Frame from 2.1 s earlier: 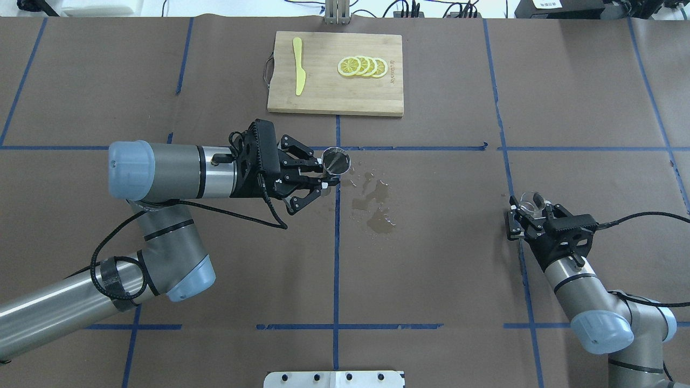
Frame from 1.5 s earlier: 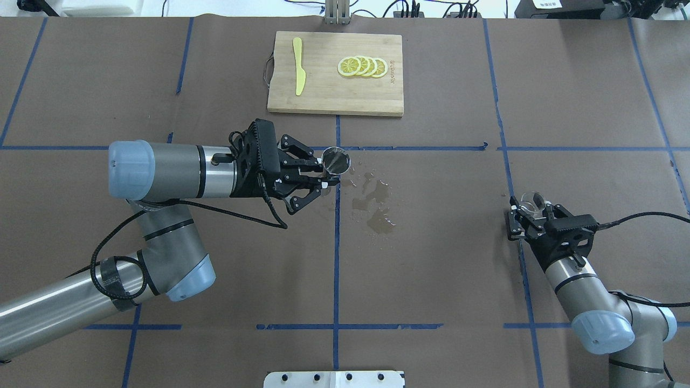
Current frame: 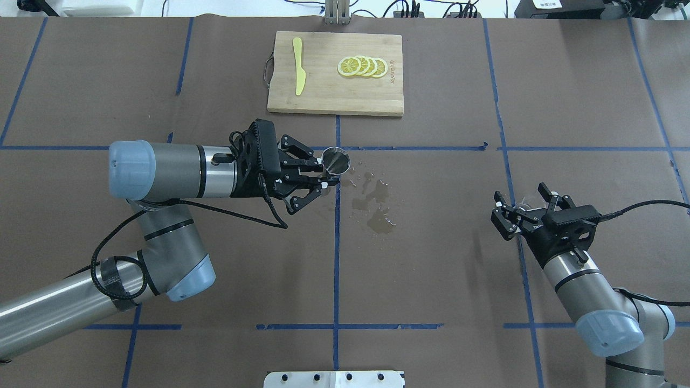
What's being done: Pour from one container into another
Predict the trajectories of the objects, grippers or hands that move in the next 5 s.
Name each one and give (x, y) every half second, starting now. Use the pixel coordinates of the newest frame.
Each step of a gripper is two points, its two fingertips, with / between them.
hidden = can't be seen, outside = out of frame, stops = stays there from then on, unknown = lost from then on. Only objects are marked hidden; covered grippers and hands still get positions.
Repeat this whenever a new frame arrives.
steel double-cone jigger: (335, 167) (335, 167) (333, 167) (332, 166) (331, 165) (325, 154) (295, 140) (250, 125) (209, 109) (168, 94) (159, 104)
robot's left gripper: (338, 171)/(340, 181) (338, 171)/(340, 181) (336, 171)/(338, 181) (336, 171)/(338, 181) (335, 169)/(337, 180) (331, 157)/(334, 167) (305, 143)/(307, 153) (261, 124)/(265, 133) (206, 92)/(213, 99) (176, 85)/(185, 90) (169, 99)/(179, 101)
robot's right gripper: (497, 192)/(538, 185) (503, 166)/(545, 158) (549, 131)/(589, 122) (646, 125)/outside outside outside outside stops

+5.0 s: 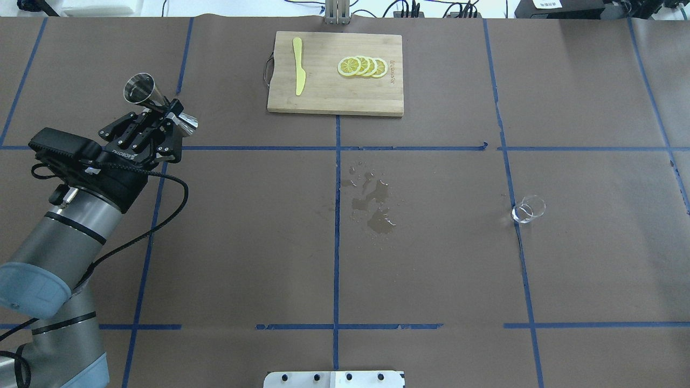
steel double-cone jigger: (160, 103) (144, 111) (129, 116) (116, 115) (99, 122) (92, 138) (85, 148) (82, 154) (96, 175) (108, 192) (114, 204)
robot's left gripper: (169, 99)/(180, 101) (152, 108)/(162, 109) (139, 115)/(149, 115) (121, 109)/(130, 109) (103, 117)/(114, 117) (93, 139)/(103, 139) (91, 146)/(101, 146) (89, 150)/(98, 149) (102, 171)/(111, 171) (114, 188)/(124, 189) (121, 201)/(131, 202)

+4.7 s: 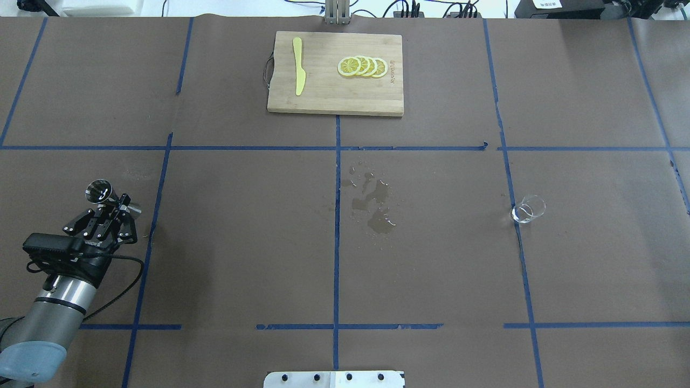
steel double-cone jigger: (111, 197) (116, 208) (120, 214) (122, 217) (122, 217) (122, 217) (123, 218) (124, 219) (124, 219) (124, 220) (122, 225)
robot's left gripper: (118, 195)/(127, 196) (123, 205)/(132, 206) (127, 212)/(136, 214) (128, 213)/(137, 215) stops

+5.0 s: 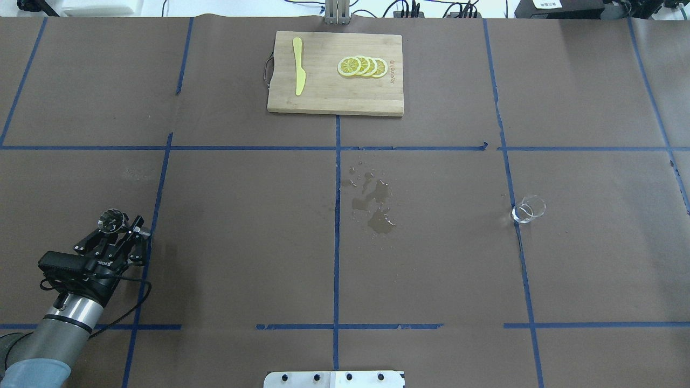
robot's left gripper: (128, 216)/(141, 218) (126, 215)/(143, 218) (119, 215)/(145, 219) (103, 212)/(143, 217) (90, 203)/(131, 205) (74, 190)/(117, 197) (91, 179)/(133, 194) (146, 185)/(183, 204) (226, 181)/(270, 204) (263, 131)/(308, 160) (226, 60)/(263, 95)

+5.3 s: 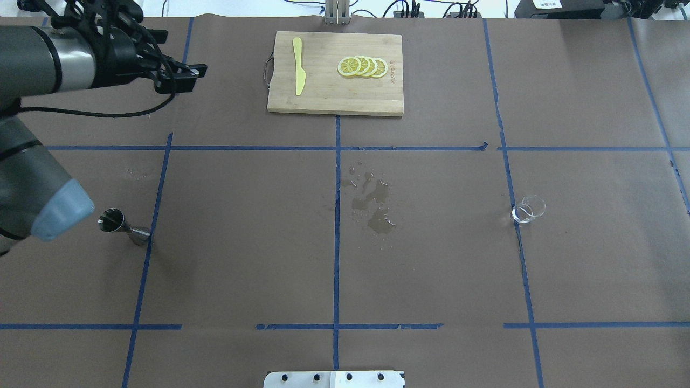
robot's left gripper: (165, 35)/(202, 68) outside/(19, 22) outside outside outside outside outside outside stops

